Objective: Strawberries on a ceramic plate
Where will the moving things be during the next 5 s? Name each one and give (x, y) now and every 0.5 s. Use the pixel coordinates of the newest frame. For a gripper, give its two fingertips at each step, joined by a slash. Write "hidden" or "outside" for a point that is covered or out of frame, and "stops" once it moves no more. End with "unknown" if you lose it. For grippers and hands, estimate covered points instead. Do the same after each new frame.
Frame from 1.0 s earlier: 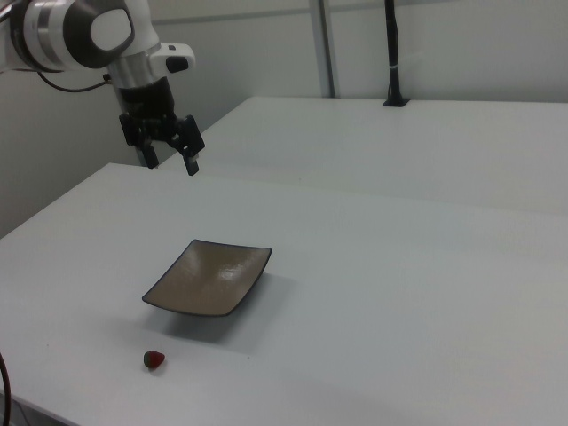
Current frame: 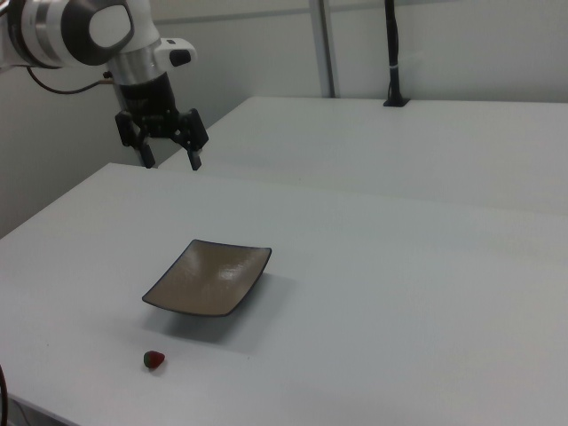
gripper: (196, 168)/(154, 167) (199, 178)/(148, 186) (200, 198)/(146, 208) (177, 238)/(120, 247) (170, 276)/(114, 287) (173, 294)/(118, 303) (177, 316)/(127, 317) (177, 347)/(132, 344) (176, 361)/(132, 358) (170, 368)/(138, 366) (160, 369)/(146, 368)

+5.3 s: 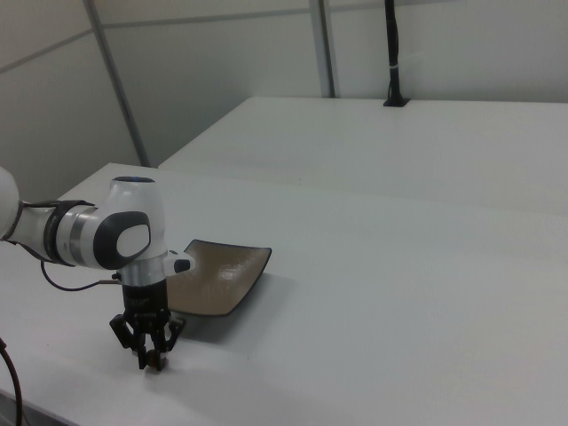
red strawberry: (155, 359) (163, 307) (171, 255) (180, 223) (195, 233) (207, 249) (212, 275) (215, 281) stops
gripper: (160, 368)/(146, 367) (152, 330)/(137, 329) (166, 256)/(151, 256) (190, 224)/(176, 224) (208, 233)/(195, 233) (213, 263)/(200, 262) (217, 280)/(200, 279) (221, 257)/(182, 256) (193, 192)/(154, 189) (193, 173)/(157, 165) (202, 170)/(164, 162)

